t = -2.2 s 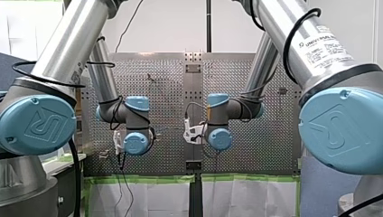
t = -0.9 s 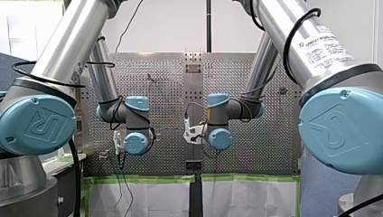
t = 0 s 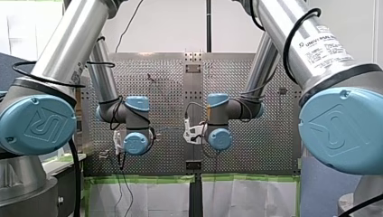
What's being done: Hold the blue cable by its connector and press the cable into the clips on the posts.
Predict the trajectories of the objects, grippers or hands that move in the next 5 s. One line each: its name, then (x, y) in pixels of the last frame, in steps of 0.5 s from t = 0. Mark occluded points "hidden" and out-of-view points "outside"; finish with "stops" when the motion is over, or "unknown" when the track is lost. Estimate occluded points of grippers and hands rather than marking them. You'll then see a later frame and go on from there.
blue cable: (146, 157) (146, 157) (146, 157) (146, 157) (146, 157) (146, 159) (145, 167) (143, 164) (142, 156) (142, 148) (139, 142)
robot's left gripper: (151, 132) (151, 132) (151, 132) (151, 132) (151, 132) (150, 137) (145, 150) (143, 144) (143, 132) (144, 113) (138, 101)
robot's right gripper: (204, 129) (204, 129) (204, 129) (204, 129) (204, 129) (203, 131) (209, 145) (206, 141) (198, 118) (194, 102) (193, 102)

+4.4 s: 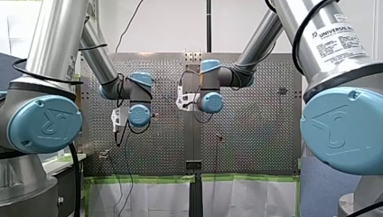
blue cable: (142, 149) (140, 143) (137, 138) (135, 133) stops
robot's left gripper: (146, 116) (140, 104) (132, 87) (135, 86) (138, 78) (139, 76) (139, 77) stops
robot's right gripper: (194, 102) (194, 103) (190, 95) (187, 88) (185, 87) (187, 86) (187, 90) (186, 87) (187, 87) (187, 85) (187, 83)

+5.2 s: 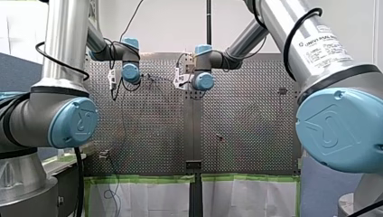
robot's left gripper: (137, 79) (137, 79) (138, 80) (137, 81) (135, 81) (137, 86) (136, 84) (137, 82) (142, 74) stops
robot's right gripper: (189, 84) (193, 84) stops

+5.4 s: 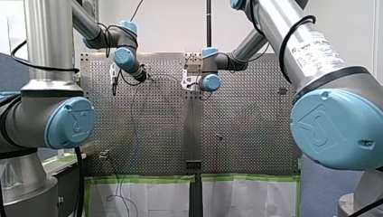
robot's left gripper: (144, 76) (146, 76) (152, 70) (159, 73) (161, 74) (161, 74) (163, 72) (163, 72) (163, 73) (168, 82) (173, 95)
robot's right gripper: (196, 85) (196, 85) (196, 85) (195, 85) (195, 84) (195, 84) (195, 85) (195, 85) (195, 85) (199, 91) (206, 101)

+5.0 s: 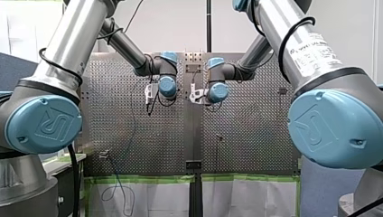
blue cable: (144, 132) (145, 132) (145, 132) (148, 133) (150, 134) (152, 133) (154, 133) (156, 133) (159, 133) stops
robot's left gripper: (173, 95) (177, 104) (180, 115) (183, 123) (186, 132) (190, 132) (195, 134) (204, 140) (207, 134) (209, 137) (208, 143)
robot's right gripper: (206, 101) (208, 109) (212, 118) (219, 134) (226, 140) (233, 143) (237, 141) (238, 140) (242, 140) (245, 139) (247, 139)

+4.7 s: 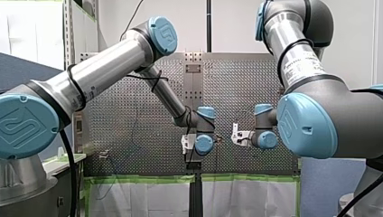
robot's left gripper: (209, 139) (209, 143) (215, 143) (215, 142) (215, 139) (217, 138) (216, 142) (215, 141) (215, 142) stops
robot's right gripper: (243, 138) (248, 144) (247, 144) (246, 144) (247, 141) (248, 142) (251, 145) (250, 143) (251, 135) stops

